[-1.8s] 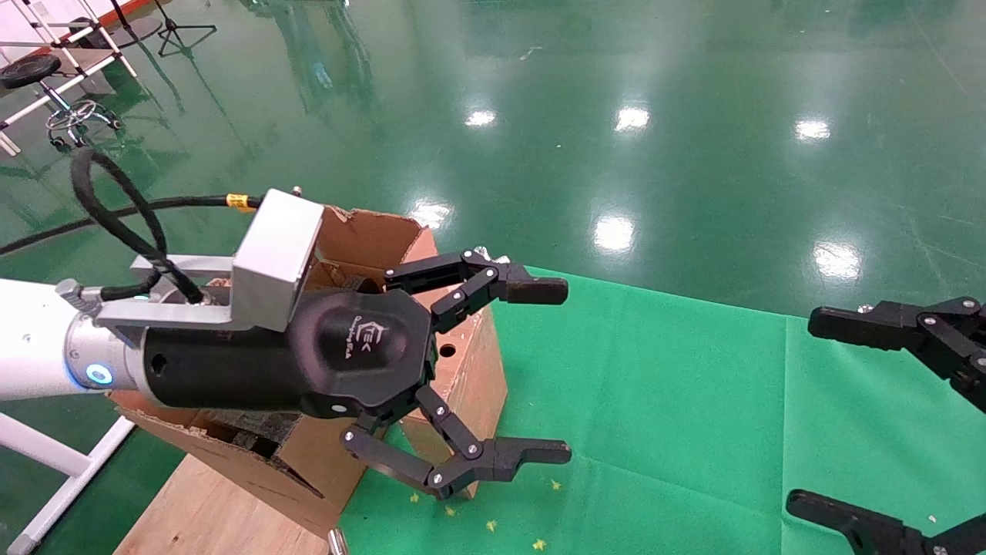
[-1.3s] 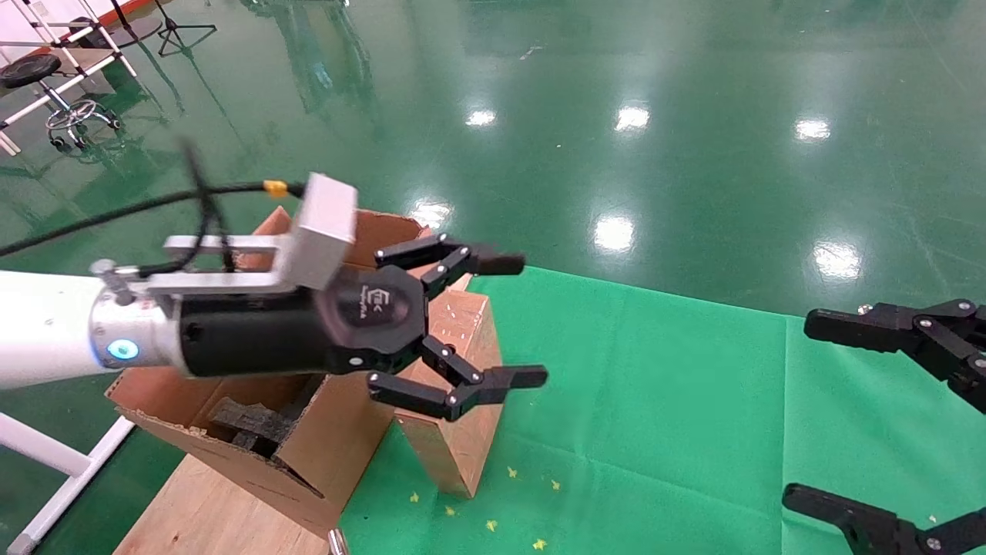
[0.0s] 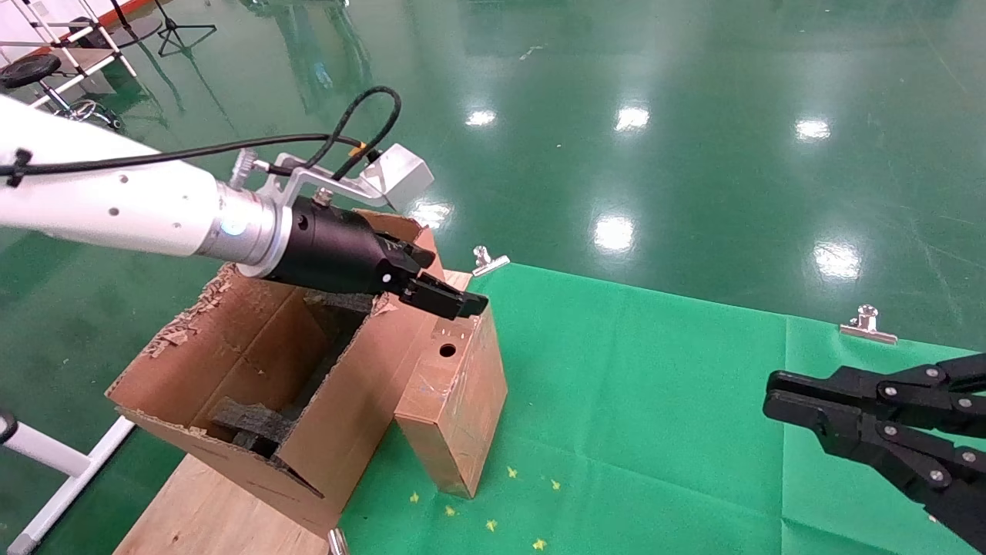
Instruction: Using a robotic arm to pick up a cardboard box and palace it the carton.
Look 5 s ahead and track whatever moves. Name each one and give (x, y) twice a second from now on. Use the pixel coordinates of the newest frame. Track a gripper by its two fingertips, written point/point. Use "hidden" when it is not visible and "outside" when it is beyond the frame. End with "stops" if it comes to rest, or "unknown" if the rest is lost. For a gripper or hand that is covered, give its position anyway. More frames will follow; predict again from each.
small taped cardboard box: (453, 393) (453, 393) (453, 393) (453, 393) (441, 359) (412, 273) (383, 187) (286, 235) (238, 294) (241, 327) (254, 348)
robot's left gripper: (483, 303)/(446, 262) (483, 348)/(442, 312) (483, 376)/(445, 335) (481, 377)/(444, 335) (481, 376)/(448, 339) (479, 334)/(461, 313) (394, 166)/(385, 157) (270, 179)/(262, 170) (237, 250)/(228, 243) (240, 277)/(231, 271) (256, 313)/(248, 307)
robot's right gripper: (913, 459)/(915, 431) (912, 448)/(913, 440) (912, 448)/(913, 440) (913, 451)/(914, 437) (917, 478)/(922, 415) (939, 526)/(947, 388) outside/(968, 376) stops

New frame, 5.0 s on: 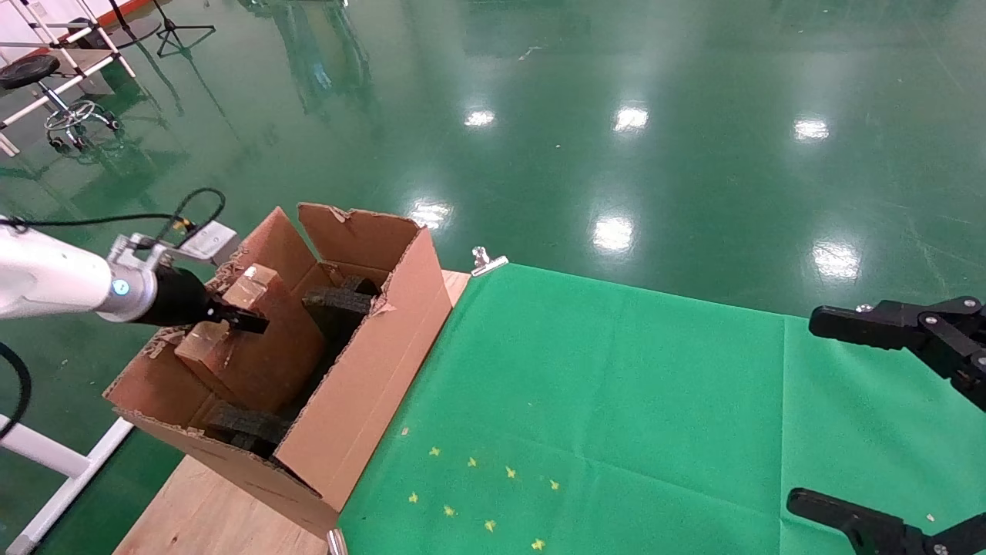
small taped cardboard box: (254, 348) (263, 367) (267, 372) (275, 376) (311, 396) (312, 395) (313, 395) (313, 395) (313, 395) (313, 395) hidden
robot's left gripper: (256, 313)/(248, 307) (266, 340)/(258, 334) (271, 345)/(263, 338) (273, 349)/(259, 338) (293, 329)/(266, 310) (314, 249)/(279, 228) (322, 238)/(287, 215) (374, 224)/(341, 192) (438, 234)/(410, 187) (504, 290)/(486, 216) (559, 426)/(557, 297)

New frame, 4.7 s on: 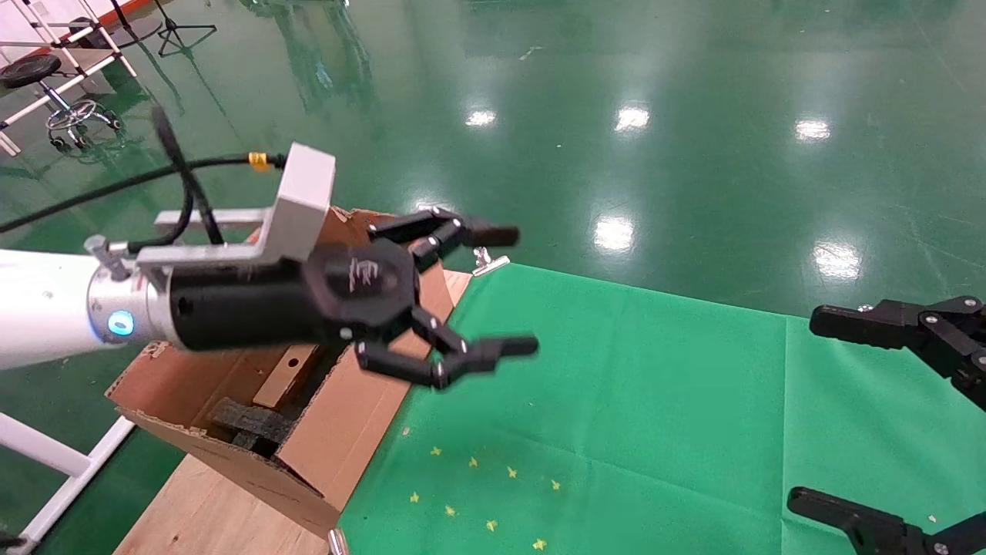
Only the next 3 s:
robot's left gripper: (530, 336)/(518, 243) (566, 463)/(569, 318) (563, 451)/(565, 311) (562, 442)/(562, 306) stops

